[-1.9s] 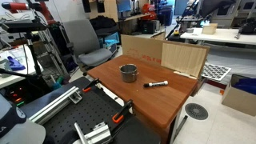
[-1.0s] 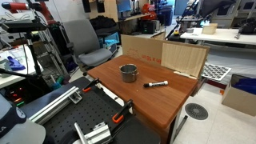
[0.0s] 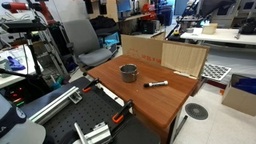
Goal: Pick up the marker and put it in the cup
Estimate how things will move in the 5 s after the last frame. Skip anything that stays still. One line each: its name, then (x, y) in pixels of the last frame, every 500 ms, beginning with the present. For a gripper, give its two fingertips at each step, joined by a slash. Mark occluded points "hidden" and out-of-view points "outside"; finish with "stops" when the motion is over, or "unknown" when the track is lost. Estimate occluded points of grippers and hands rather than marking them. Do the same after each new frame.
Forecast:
black and white marker: (156, 84) (156, 84) (156, 84) (156, 84) (156, 84) (156, 84) (156, 84) (156, 84) (156, 83) (155, 81) (151, 76)
gripper: (103, 14)/(91, 14) (119, 35)/(107, 31) (137, 50)/(125, 43) (150, 59)/(141, 49) (158, 72)/(150, 61) (160, 82)/(153, 73) (163, 87)/(157, 78) (165, 85)/(161, 80) (165, 84)/(163, 82) (163, 81)/(161, 79) (160, 71)/(158, 69)

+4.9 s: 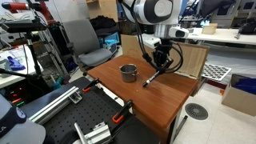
black and white marker: (153, 78) (146, 70) (140, 62) (132, 58) (127, 58) (128, 59) (128, 63) (132, 66) (135, 67) stops
gripper: (161, 74)/(158, 72) (155, 62)/(152, 60) (141, 55)/(138, 53) (131, 51)/(129, 49) (127, 50)/(125, 48) (127, 51)/(125, 49) (128, 56)/(125, 55) (133, 60)/(131, 58) (138, 61)/(134, 59) (141, 60)/(132, 56) (142, 59)/(132, 55)

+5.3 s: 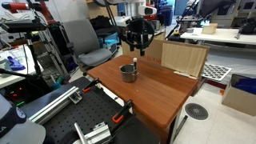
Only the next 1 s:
gripper: (142, 56)/(133, 52) (137, 48)/(128, 44) (137, 48)/(127, 44)

